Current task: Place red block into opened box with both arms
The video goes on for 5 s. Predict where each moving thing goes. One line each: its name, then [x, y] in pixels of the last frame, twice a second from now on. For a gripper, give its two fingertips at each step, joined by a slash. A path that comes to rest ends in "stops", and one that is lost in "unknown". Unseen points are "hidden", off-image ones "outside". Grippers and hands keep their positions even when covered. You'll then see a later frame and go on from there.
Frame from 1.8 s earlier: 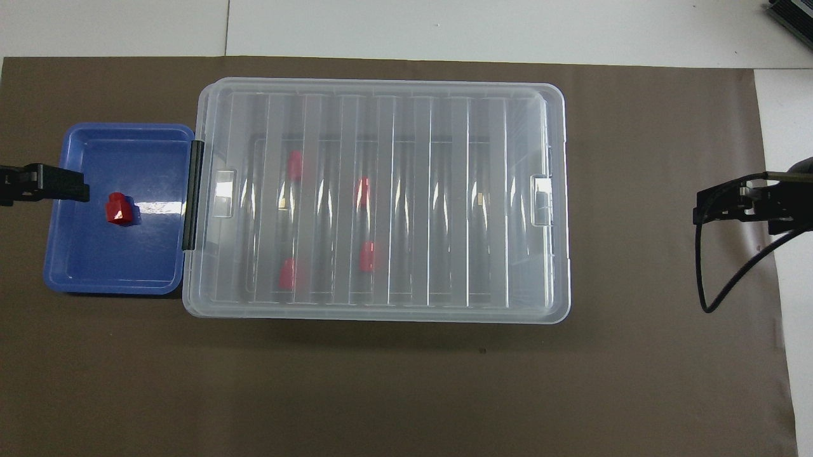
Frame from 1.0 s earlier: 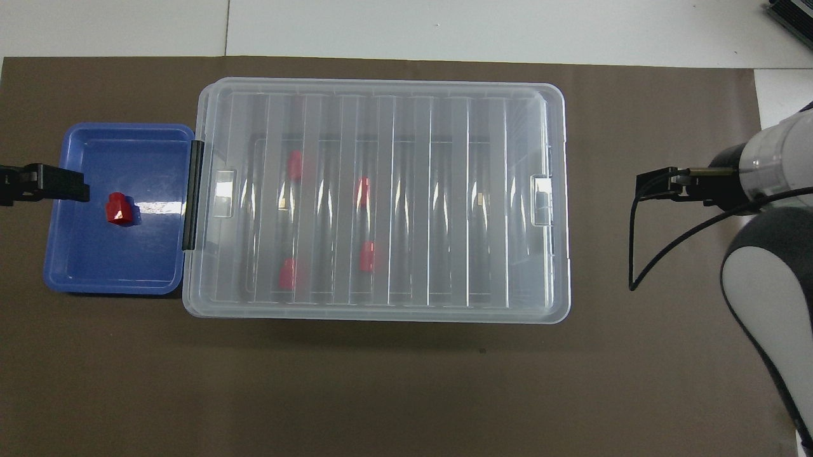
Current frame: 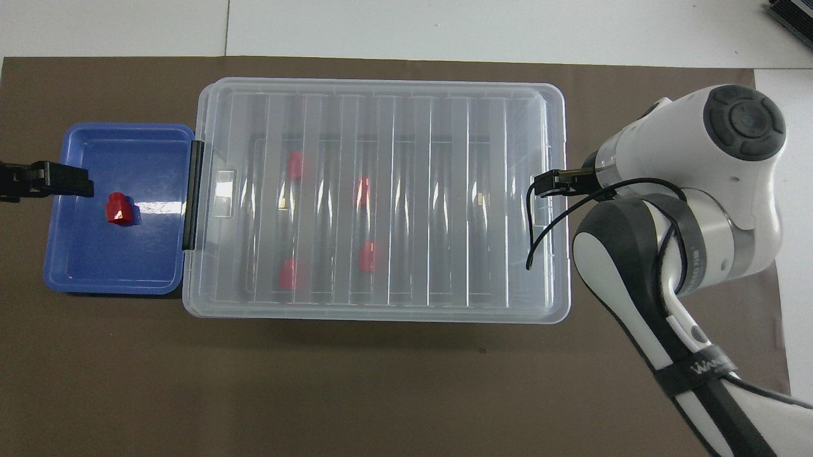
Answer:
clear plastic lid: [380, 199] [380, 199] [401, 198] [422, 198] [441, 198] [456, 198] [474, 198] [491, 198] [500, 199] [515, 199] [516, 199]
red block: [119, 209] [119, 209] [119, 209] [119, 209] [119, 209] [119, 209] [109, 201] [81, 171] [150, 149] [229, 160] [252, 189]
robot's left gripper: [83, 186]/[12, 192] [80, 178]/[14, 191] [82, 161]/[28, 176] [130, 181]/[85, 192] [127, 192]/[84, 202] [123, 199]/[107, 202] [118, 195]/[102, 198] [88, 155]/[69, 161] [156, 130]/[140, 143] [233, 141]/[219, 155] [264, 183]/[249, 193]
robot's right gripper: [597, 190]/[545, 190] [605, 190]/[552, 192] [624, 184]/[570, 187] [647, 181]/[592, 183] [664, 181]/[608, 181] [678, 180]/[622, 181] [696, 180]/[639, 181] [715, 181]/[657, 183] [726, 181]/[666, 184] [743, 181]/[682, 186] [748, 180]/[687, 185]

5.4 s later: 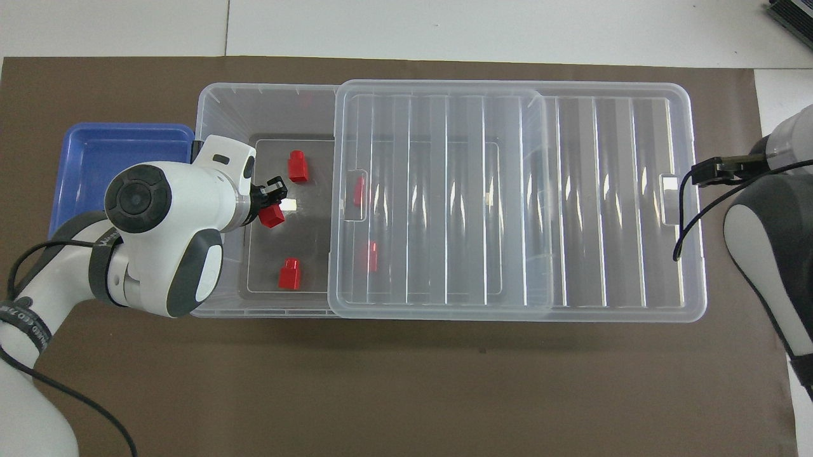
red block: [269, 213] [283, 220] stops
robot's left gripper: [273, 197]/[258, 205] [289, 208]/[275, 215] [295, 205]/[268, 217] [293, 194]/[254, 219] [258, 161]/[223, 202] [138, 141]/[83, 180] [58, 198]/outside [69, 205]/outside [88, 208]/[12, 213] stops
robot's right gripper: [770, 178]/[704, 180] [795, 192]/[725, 188] [800, 205]/[733, 195] [782, 205]/[715, 196] [776, 204]/[709, 197] [776, 205]/[709, 197] [776, 205]/[709, 197] [775, 197]/[720, 195] [762, 191]/[759, 191] [717, 173]/[717, 173] [696, 171]/[696, 171]

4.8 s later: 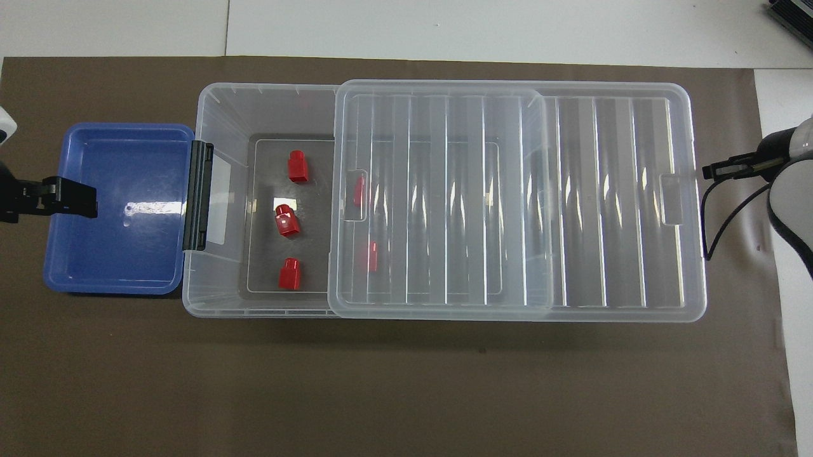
clear plastic lid: [516, 199] [505, 199] [464, 198] [424, 199] [401, 199] [392, 199] [387, 199] [386, 199] [379, 199] stops
robot's right gripper: [708, 172]/[707, 172] [684, 169]/[684, 170] [643, 167]/[643, 168] [605, 168]/[605, 168] [583, 172]/[583, 172] [576, 173]/[575, 173] [572, 174]/[571, 174] [571, 174]/[571, 174] [564, 175]/[564, 175] [596, 174]/[596, 174] [681, 192]/[650, 190]

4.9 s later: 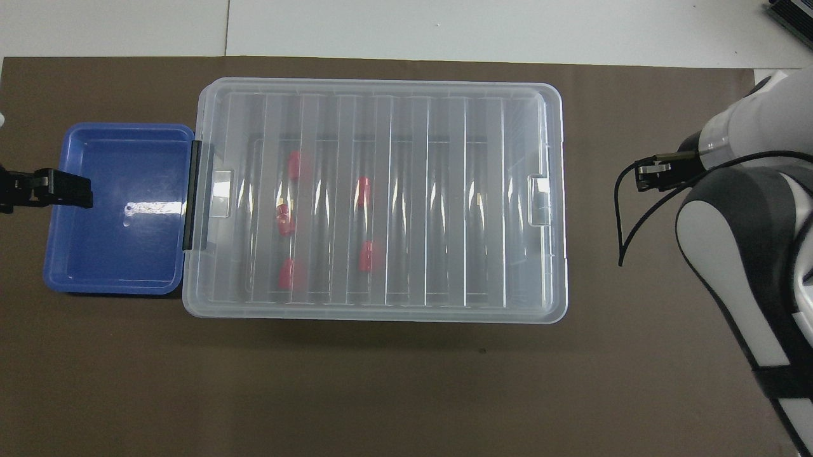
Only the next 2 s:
robot's right gripper: [657, 184]/[641, 184] [737, 211]/[669, 206] [754, 216]/[686, 209] [762, 215]/[694, 210] [762, 216]/[693, 210]

